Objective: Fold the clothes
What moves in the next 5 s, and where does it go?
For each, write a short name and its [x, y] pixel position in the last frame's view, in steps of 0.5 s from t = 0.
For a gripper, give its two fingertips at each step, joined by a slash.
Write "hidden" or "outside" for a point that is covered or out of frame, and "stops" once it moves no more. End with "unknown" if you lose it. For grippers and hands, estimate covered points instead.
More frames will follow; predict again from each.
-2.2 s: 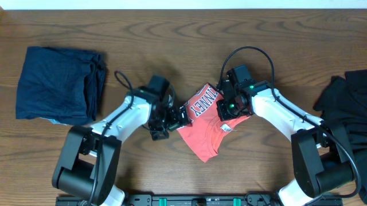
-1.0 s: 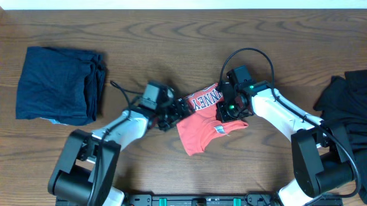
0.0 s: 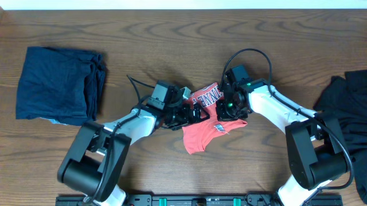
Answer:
red printed T-shirt: [210, 117] [210, 117] [160, 79] [116, 77] [71, 75] [63, 75] stops
robot's left gripper: [194, 123]/[211, 118] [202, 122]/[203, 121] [149, 82]/[150, 81] [52, 69]/[53, 67] [42, 103]/[53, 81] [23, 75]/[43, 62] [100, 58]/[125, 63] [114, 107]/[145, 110] [107, 116]/[140, 119] stops
robot's right gripper: [218, 119]/[218, 119] [221, 121]/[221, 121] [232, 87]/[235, 86] [232, 86]/[235, 85] [232, 87]/[235, 87] [232, 87]/[236, 86] [242, 88]/[248, 86] [239, 109]/[269, 99] [238, 110]/[269, 99] [238, 110]/[270, 98] [249, 119]/[279, 109]

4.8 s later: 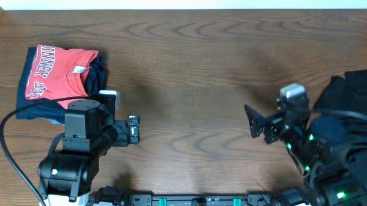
robot's left gripper: [107, 116]/[139, 119] [107, 116]/[139, 119] [107, 116]/[139, 119] [107, 116]/[139, 119] [107, 116]/[139, 119] [107, 116]/[139, 119] [90, 106]/[126, 107] [92, 111]/[126, 112] [102, 116]/[133, 117] stops
robot's right gripper: [246, 104]/[278, 92] [255, 125]/[286, 116] [251, 122]/[281, 114] [253, 118]/[284, 110] [251, 121]/[281, 113] stops

